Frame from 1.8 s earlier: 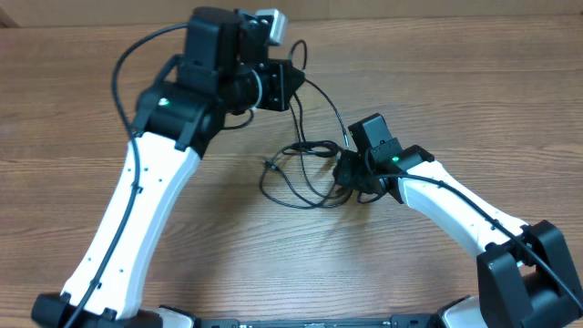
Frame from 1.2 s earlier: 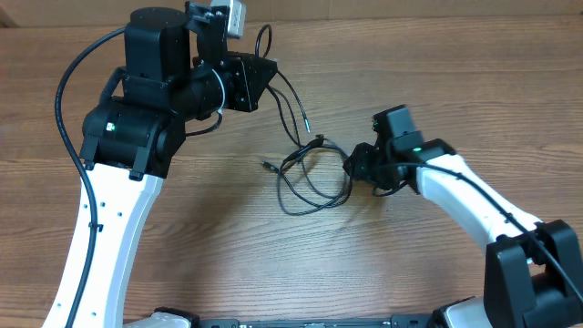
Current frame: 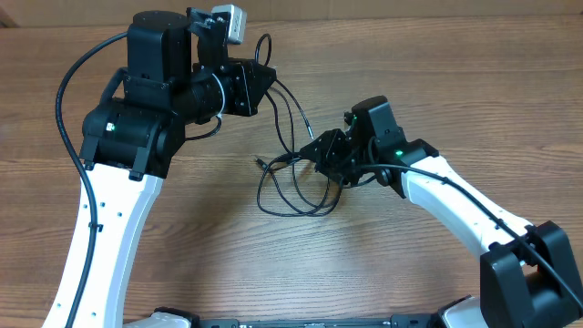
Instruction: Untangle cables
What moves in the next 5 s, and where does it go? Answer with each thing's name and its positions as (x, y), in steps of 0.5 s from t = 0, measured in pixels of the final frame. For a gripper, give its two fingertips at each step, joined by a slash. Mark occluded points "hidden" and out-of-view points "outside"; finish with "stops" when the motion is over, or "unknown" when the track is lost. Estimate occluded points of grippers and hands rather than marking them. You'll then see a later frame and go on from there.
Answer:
black cable with silver tip: (290, 128) (287, 128) (282, 128) (279, 129) (270, 117) (265, 111) (262, 108) (258, 102) (251, 91) (221, 89) (216, 133)
black cable with large USB plug: (297, 165) (294, 167) (291, 169) (292, 169) (289, 165) (287, 163) (286, 163) (289, 160) (299, 153) (328, 146) (335, 146)
short thin black cable: (300, 181) (296, 185) (295, 189) (298, 189) (300, 186) (298, 185) (297, 184) (301, 181) (314, 173) (355, 159) (363, 158)
robot's left gripper: (272, 74)/(272, 74) (270, 74)/(270, 74) (268, 72)/(268, 72) (253, 70)/(254, 70) (226, 26)/(226, 26) outside outside outside outside outside (131, 63)/(131, 63)
robot's right gripper: (303, 155)/(315, 166) (296, 169)/(306, 176) (311, 174)/(319, 179) (322, 178)/(331, 182) (339, 169)/(350, 174) (311, 176)/(328, 177) (321, 144)/(336, 150) (296, 179)/(313, 180) (344, 164)/(344, 164) (399, 167)/(399, 167) (400, 168)/(400, 168)

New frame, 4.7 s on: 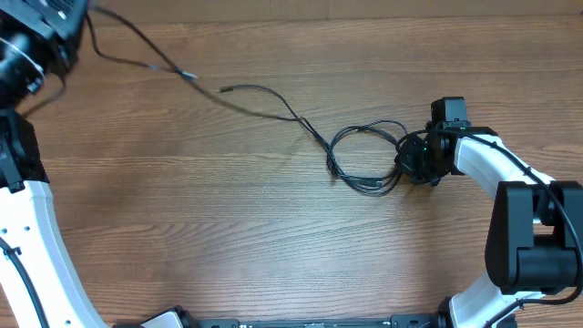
black cable with silver tip: (205, 93) (223, 159) (255, 178) (266, 187) (266, 187) (266, 186) (264, 181) (260, 177) (256, 175) (252, 167) (244, 130)
robot's left gripper: outside (160, 94)/(160, 94) (226, 148)/(228, 147) (255, 171)/(259, 170) (253, 161)/(286, 160) (276, 154)/(314, 157) (284, 157)/(319, 159) (290, 164)/(303, 164) (283, 178)/(298, 178) (290, 178)/(290, 178) (276, 128)/(276, 128)

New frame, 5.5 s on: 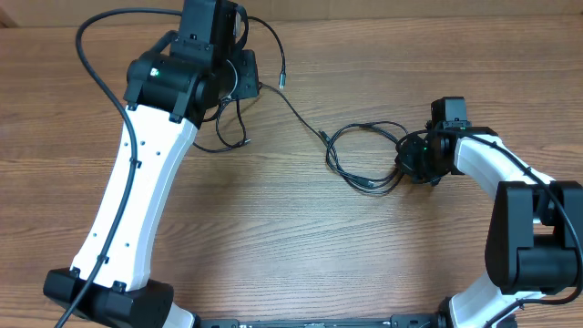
black cable with silver tip: (237, 93) (231, 117) (244, 132) (249, 137) (254, 141) stops
robot's left gripper: (238, 74)/(239, 74) (224, 107)/(224, 107) (219, 126)/(237, 126) (209, 120)/(246, 123) (235, 116)/(253, 122) (248, 120)/(254, 123) (242, 108)/(261, 114) (254, 110)/(280, 119) (252, 120)/(274, 128) stops

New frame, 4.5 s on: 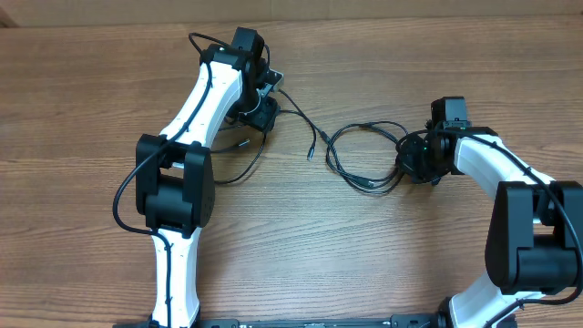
black cable with silver tip: (254, 144) (254, 144) (248, 118) (195, 87) (101, 84) (95, 116) (94, 141) (93, 146) stops
robot's left gripper: (251, 119)/(272, 128) (251, 122)/(270, 129) (261, 127)/(261, 127) (184, 30)/(184, 29) (61, 52)/(61, 52) (90, 96)/(91, 96) (108, 123)/(108, 123) (110, 126)/(111, 126) (90, 126)/(128, 124) (134, 118)/(134, 118) (184, 103)/(184, 103)
robot's right gripper: (399, 165)/(401, 167) (399, 165)/(401, 167) (399, 164)/(401, 166) (399, 165)/(401, 167) (399, 163)/(401, 165) (399, 161)/(401, 163) (399, 161)/(401, 163) (399, 161)/(401, 163) (399, 160)/(401, 162) (399, 158)/(399, 158) (396, 139)/(396, 139)

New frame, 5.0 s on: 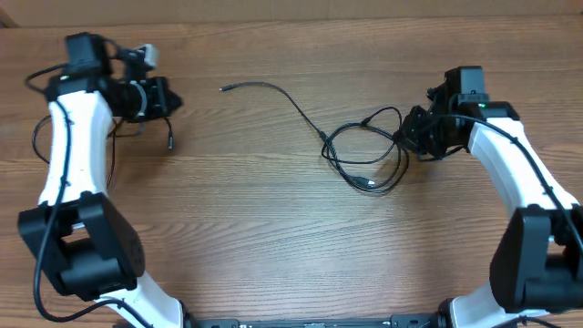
short thin black cable: (364, 153) (361, 155) (359, 153) (346, 167) (337, 177) (338, 182) (344, 187) (350, 190) (353, 187) stops
robot's left gripper: (184, 103)/(184, 103) (257, 117)/(265, 116) (272, 124)/(282, 123) (256, 123)/(268, 122) (254, 123)/(268, 121) (253, 124)/(268, 122) (253, 124)/(268, 122) (249, 125)/(265, 123) (247, 123)/(266, 120) (270, 125)/(289, 122) (313, 150)/(331, 149)
robot's right gripper: (396, 139)/(396, 139) (382, 147)/(382, 147) (363, 119)/(363, 119) (310, 172)/(310, 172) (297, 197)/(297, 197) (301, 213)/(301, 213) (332, 224)/(332, 224) (362, 237)/(369, 237) (357, 174)/(382, 178) (372, 178)/(389, 182) (395, 209)/(406, 213)

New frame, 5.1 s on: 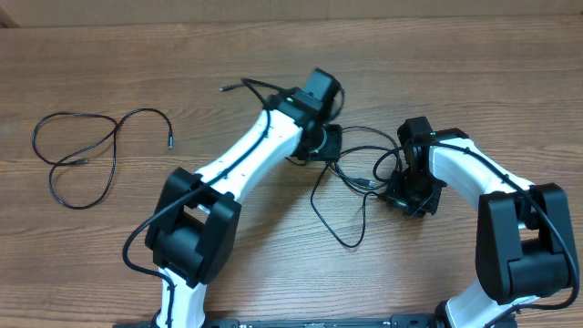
black cable with large USB plug: (334, 145) (334, 145) (334, 145) (334, 145) (334, 145) (334, 145) (336, 146) (322, 135) (297, 116) (275, 94) (251, 73)
robot's left gripper: (321, 153)/(337, 153) (320, 148)/(337, 148) (318, 156)/(330, 155) (321, 153)/(331, 152) (324, 144)/(336, 143) (325, 151)/(330, 150) (332, 145)/(332, 145) (354, 84)/(354, 84) (317, 14)/(318, 14) (225, 12)/(226, 12) outside
robot's right gripper: (396, 211)/(406, 215) (416, 186)/(430, 194) (419, 176)/(434, 186) (419, 176)/(433, 186) (418, 175)/(433, 185) (417, 175)/(432, 185) (416, 174)/(430, 184) (392, 174)/(400, 179) (381, 169)/(392, 175) (396, 172)/(408, 179) (397, 171)/(409, 179)

